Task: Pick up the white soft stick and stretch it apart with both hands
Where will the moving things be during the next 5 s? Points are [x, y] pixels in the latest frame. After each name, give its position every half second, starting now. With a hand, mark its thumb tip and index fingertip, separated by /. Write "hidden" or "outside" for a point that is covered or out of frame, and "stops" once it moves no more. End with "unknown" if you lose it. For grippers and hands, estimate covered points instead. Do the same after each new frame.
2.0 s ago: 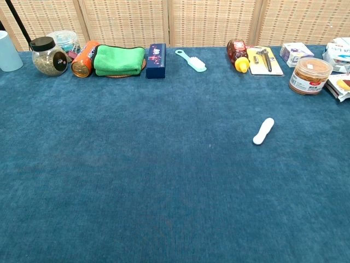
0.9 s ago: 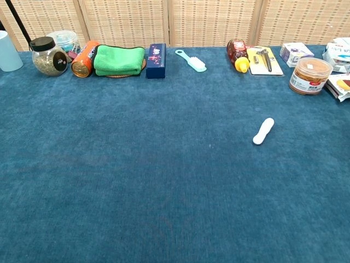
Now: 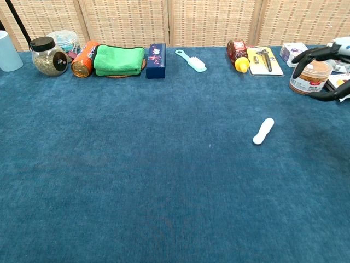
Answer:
white soft stick: [264, 131] [264, 131] [264, 131] [264, 131] [272, 132] [269, 134] [269, 134] [269, 134] [273, 122] [272, 104] [256, 99]
left robot hand: outside outside outside outside outside outside outside outside outside [77, 100]/[96, 71] [118, 99]/[133, 76]
right robot hand: [308, 94]/[294, 77] [277, 113]/[265, 101] [272, 124]/[259, 114] [276, 131]/[264, 121] [294, 135]/[280, 124] [283, 131]/[271, 121] [282, 133]/[272, 125] [278, 132]/[273, 125] [283, 121]/[281, 113] [282, 106]/[282, 97] [266, 101]/[268, 92]

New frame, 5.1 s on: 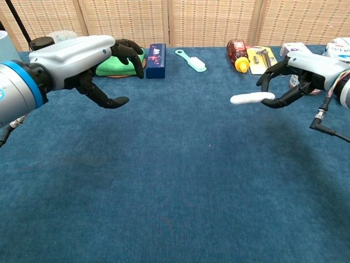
white soft stick: [252, 98] [224, 96] [207, 100] [196, 102] [193, 103] [193, 104] [193, 104] [194, 104] [195, 104] [196, 102] [194, 97]
left robot hand: [128, 99]/[142, 77] [150, 102]/[162, 83] [166, 107]/[175, 89] [177, 109]/[184, 93] [180, 111]/[186, 96] [183, 111]/[187, 98] [184, 109]/[188, 99] [184, 108]/[187, 99] [183, 106]/[185, 99] [180, 104]/[183, 98] [164, 97]/[166, 90]
right robot hand: [262, 101]/[264, 92] [235, 100]/[238, 91] [218, 106]/[221, 97] [207, 108]/[211, 99] [204, 109]/[208, 100] [203, 111]/[208, 102] [204, 111]/[208, 103] [205, 112]/[211, 104] [208, 112]/[213, 105] [212, 109]/[218, 103] [224, 105]/[231, 99]

